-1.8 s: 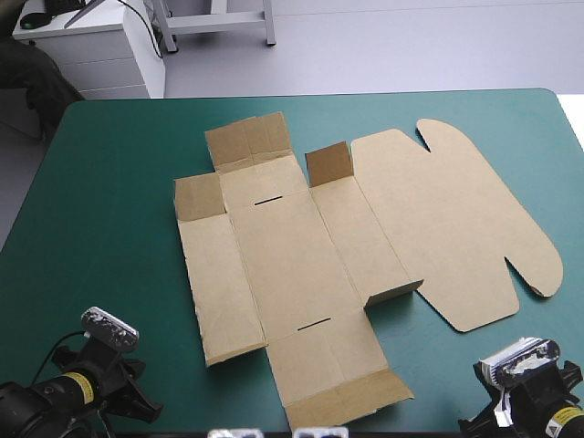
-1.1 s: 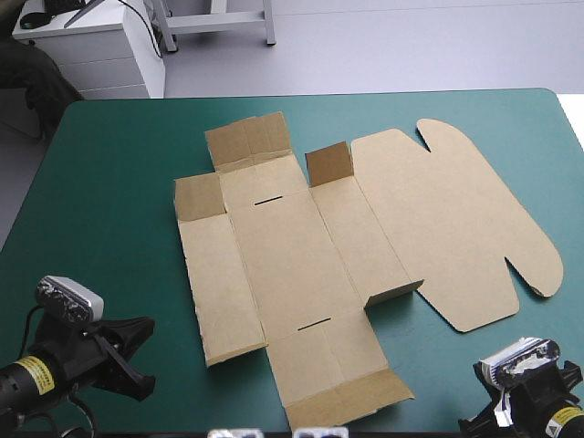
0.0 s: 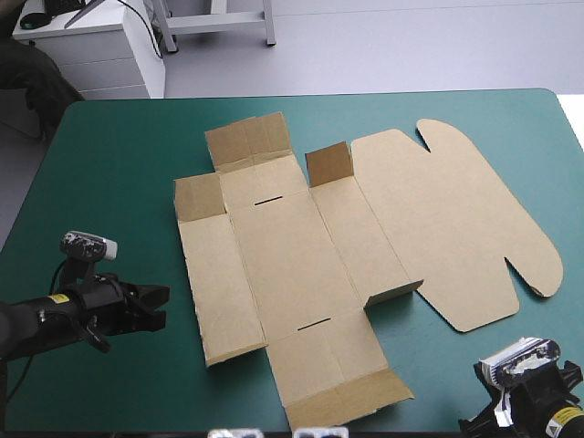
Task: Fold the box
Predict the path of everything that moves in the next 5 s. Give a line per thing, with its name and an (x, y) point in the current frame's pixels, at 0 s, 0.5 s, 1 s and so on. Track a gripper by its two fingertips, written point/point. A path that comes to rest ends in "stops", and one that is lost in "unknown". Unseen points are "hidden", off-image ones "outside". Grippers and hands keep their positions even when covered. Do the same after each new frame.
brown cardboard box: (351, 253) (351, 253) (351, 253) (351, 253) (351, 253) (351, 253) (354, 253) (360, 252) (365, 252) (354, 256) (319, 264)
left gripper: (169, 291)/(165, 319) (174, 331)/(177, 352) (188, 325)/(183, 345) (203, 317)/(189, 337) (212, 311)/(193, 331) (211, 305)/(193, 328) (215, 296)/(200, 320) (226, 288)/(216, 305) (237, 280)/(232, 290) (233, 260)/(231, 266) (207, 226)/(207, 231)

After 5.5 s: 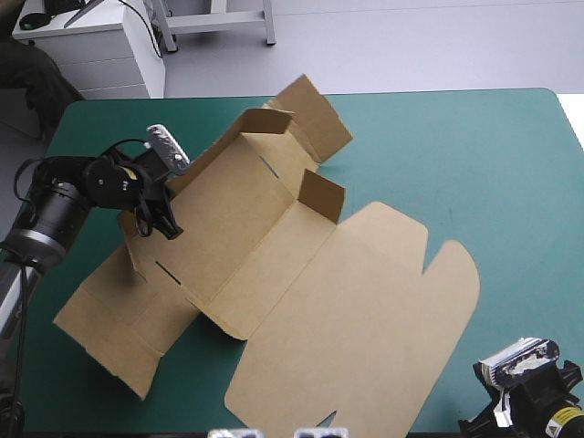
brown cardboard box: (286, 273) (306, 277) (312, 283) (316, 286) (319, 288) (315, 288) (312, 287) (309, 288) (303, 289) (297, 288) (287, 286)
left gripper: (182, 193)/(184, 197) (234, 170)/(235, 177) (270, 163)/(268, 170) (280, 173)/(277, 180) (289, 183)/(286, 190) (283, 185)/(281, 191) (278, 187)/(276, 193) (275, 187)/(274, 193) (274, 188)/(272, 193) (271, 184)/(269, 190) (259, 177)/(258, 183)
right gripper: (464, 425)/(478, 367) (464, 425)/(478, 367) (464, 425)/(478, 367) (462, 412)/(478, 352) (461, 397)/(477, 335) (428, 258)/(440, 229) (401, 149)/(411, 146) (404, 164)/(414, 162) (420, 186)/(429, 184) (430, 193)/(440, 191) (413, 197)/(419, 193)

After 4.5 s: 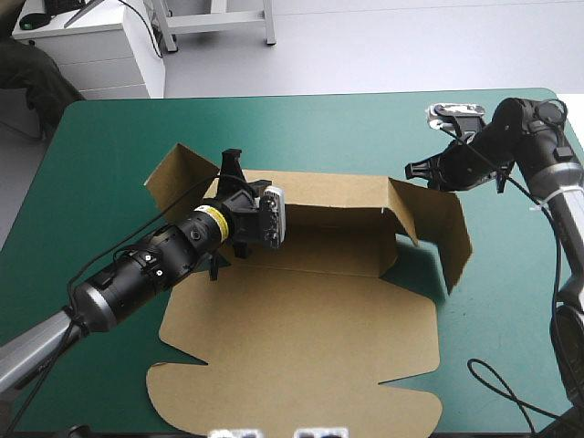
brown cardboard box: (297, 287) (287, 286) (280, 286) (278, 285) (279, 284) (281, 283) (282, 283) (284, 284) (288, 286) (289, 291) (301, 297)
left gripper: (271, 183)/(269, 189) (258, 177)/(257, 183) (252, 173)/(251, 179) (254, 171)/(253, 178) (255, 171)/(254, 177) (255, 172)/(254, 179) (255, 175)/(254, 182) (254, 175)/(253, 181) (254, 176)/(253, 182) (252, 176)/(254, 207) (262, 167)/(259, 231)
right gripper: (431, 193)/(440, 192) (412, 197)/(418, 193) (389, 208)/(391, 201) (382, 223)/(380, 209) (373, 233)/(379, 213) (355, 236)/(373, 214) (343, 230)/(367, 210) (349, 226)/(367, 210) (357, 225)/(366, 216) stops

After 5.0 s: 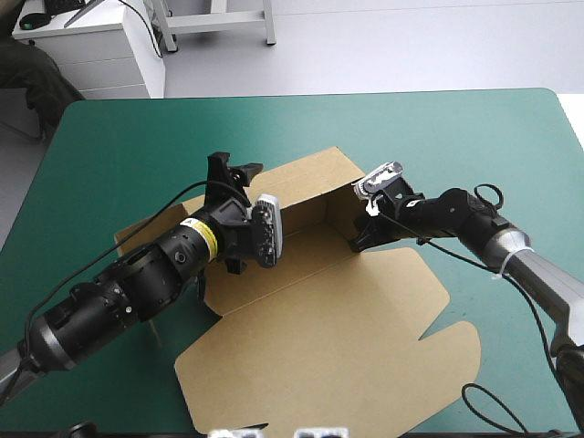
brown cardboard box: (301, 297) (301, 296) (301, 296) (301, 296) (301, 296) (309, 302) (328, 306) (337, 300) (339, 289) (336, 274) (334, 265)
left gripper: (262, 167)/(259, 231) (282, 219)/(274, 284) (242, 197)/(240, 256) (202, 175)/(205, 226) (114, 163)/(133, 201) (70, 167)/(98, 197) (78, 175)/(105, 203) (80, 177)/(107, 205) stops
right gripper: (354, 222)/(362, 214) (354, 218)/(362, 212) (354, 218)/(362, 212) (354, 218)/(362, 212) (354, 218)/(362, 212) (363, 225)/(371, 218) (389, 235)/(398, 229) (401, 226)/(412, 221) (394, 204)/(407, 200) (373, 181)/(390, 175) (368, 172)/(387, 166)

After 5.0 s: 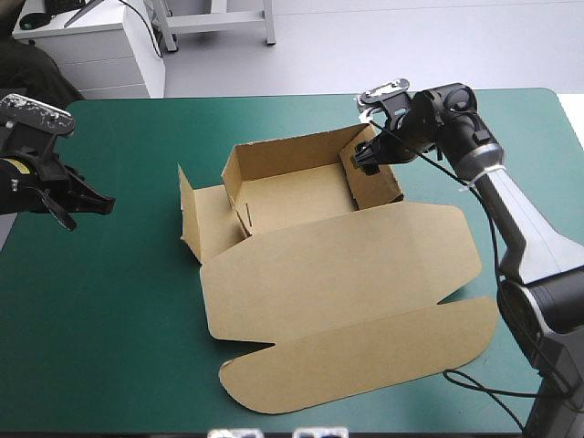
brown cardboard box: (334, 265) (335, 266) (336, 267) (348, 270) (374, 254) (379, 252) (384, 249) (388, 247) (388, 243) (385, 237) (382, 231)
left gripper: (82, 177)/(109, 205) (84, 177)/(110, 205) (86, 177)/(111, 205) (88, 177)/(113, 205) (91, 178)/(115, 206) (134, 193)/(150, 214) (177, 208)/(185, 221) (216, 221)/(217, 228) (228, 209)/(229, 215) (240, 177)/(241, 184) (239, 160)/(241, 168)
right gripper: (368, 172)/(387, 165) (375, 178)/(390, 173) (383, 183)/(393, 180) (401, 173)/(411, 169) (436, 146)/(449, 139) (446, 144)/(458, 137) (456, 142)/(468, 135) (466, 140)/(477, 133) (467, 138)/(478, 132) (464, 133)/(475, 127) (461, 128)/(472, 123)

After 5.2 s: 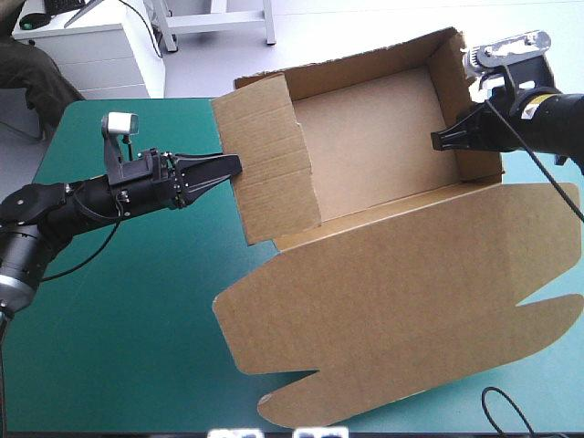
brown cardboard box: (381, 228) (370, 217) (338, 209) (347, 200) (339, 199) (330, 230) (329, 265) (321, 292) (314, 298) (312, 309) (311, 311)
left gripper: (238, 160)/(241, 169) (238, 149)/(240, 160) (225, 130)/(227, 141) (237, 138)/(237, 149) (242, 127)/(220, 143) (236, 122)/(215, 137) (240, 165)/(221, 169) (239, 198)/(224, 197) (239, 209)/(225, 207) (252, 221)/(208, 207) (240, 204)/(187, 188)
right gripper: (460, 125)/(471, 120) (451, 115)/(462, 111) (413, 109)/(424, 104) (414, 109)/(427, 105) (414, 109)/(426, 105) (405, 135)/(418, 132) (398, 168)/(411, 165) (387, 198)/(399, 195) (380, 210)/(392, 207) (355, 215)/(399, 208) (353, 201)/(403, 194)

